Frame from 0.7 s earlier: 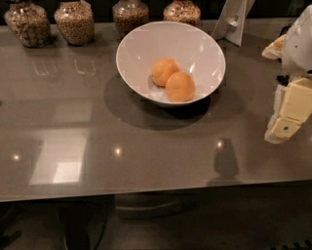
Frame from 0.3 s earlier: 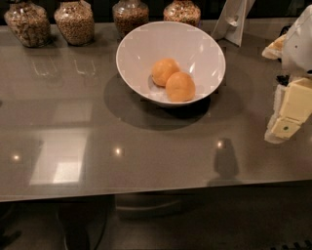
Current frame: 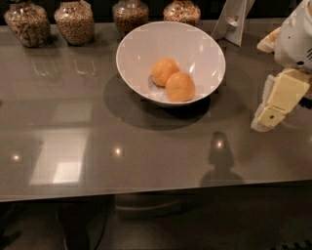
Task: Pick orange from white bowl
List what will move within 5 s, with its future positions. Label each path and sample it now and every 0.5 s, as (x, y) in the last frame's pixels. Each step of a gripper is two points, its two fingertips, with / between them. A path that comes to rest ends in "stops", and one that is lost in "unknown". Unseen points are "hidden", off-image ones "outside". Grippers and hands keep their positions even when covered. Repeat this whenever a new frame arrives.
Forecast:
robot gripper with cream fingers: (259, 127)/(260, 47) (230, 94)/(241, 51) (212, 82)/(226, 54) (199, 81)/(212, 57) (186, 79)/(199, 60) (176, 84)/(188, 67) (172, 91)/(184, 73) (170, 97)/(182, 78) (170, 98)/(181, 80) (169, 97)/(180, 79) (169, 92)/(179, 75)

